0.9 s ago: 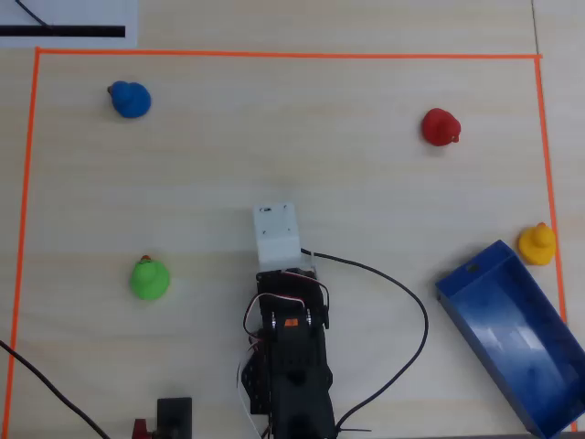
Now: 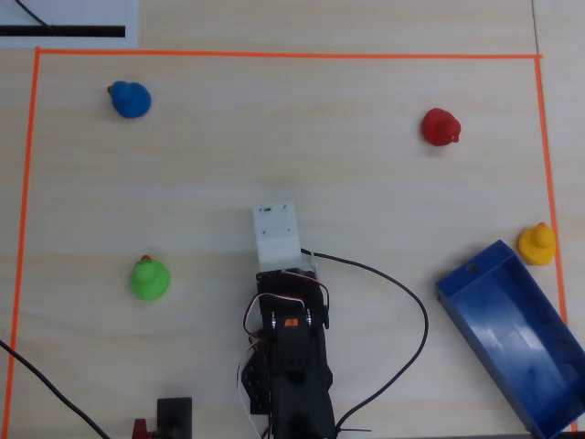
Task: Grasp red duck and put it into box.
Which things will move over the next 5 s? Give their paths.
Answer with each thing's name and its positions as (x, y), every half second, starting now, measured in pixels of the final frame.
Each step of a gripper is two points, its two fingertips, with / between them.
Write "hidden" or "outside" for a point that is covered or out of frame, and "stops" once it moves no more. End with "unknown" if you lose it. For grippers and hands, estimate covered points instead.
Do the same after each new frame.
gripper: (285, 273)/(285, 273) (285, 273)/(283, 273) (285, 273)/(283, 273) (285, 273)/(282, 273) (285, 250)/(285, 250) (352, 126)/(352, 126) (466, 81)/(442, 61) (474, 113)/(452, 92) (471, 122)/(448, 100) (466, 126)/(443, 105) (467, 127)/(446, 110)

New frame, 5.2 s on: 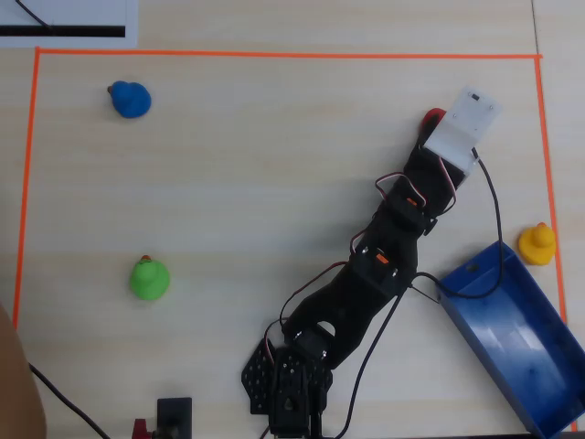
red rubber duck: (440, 126) (443, 129) (480, 157) (528, 220) (530, 329) (519, 328) (516, 318) hidden (504, 313) stops
gripper: (466, 131)/(447, 117) (465, 133)/(458, 128) (478, 141)/(473, 136) (553, 239)/(550, 230) (538, 349)/(536, 340) (529, 344)/(527, 336) (536, 340)/(532, 320) (528, 277)/(528, 275) (289, 243)/(289, 243) (282, 270)/(282, 270) (285, 274)/(285, 274)

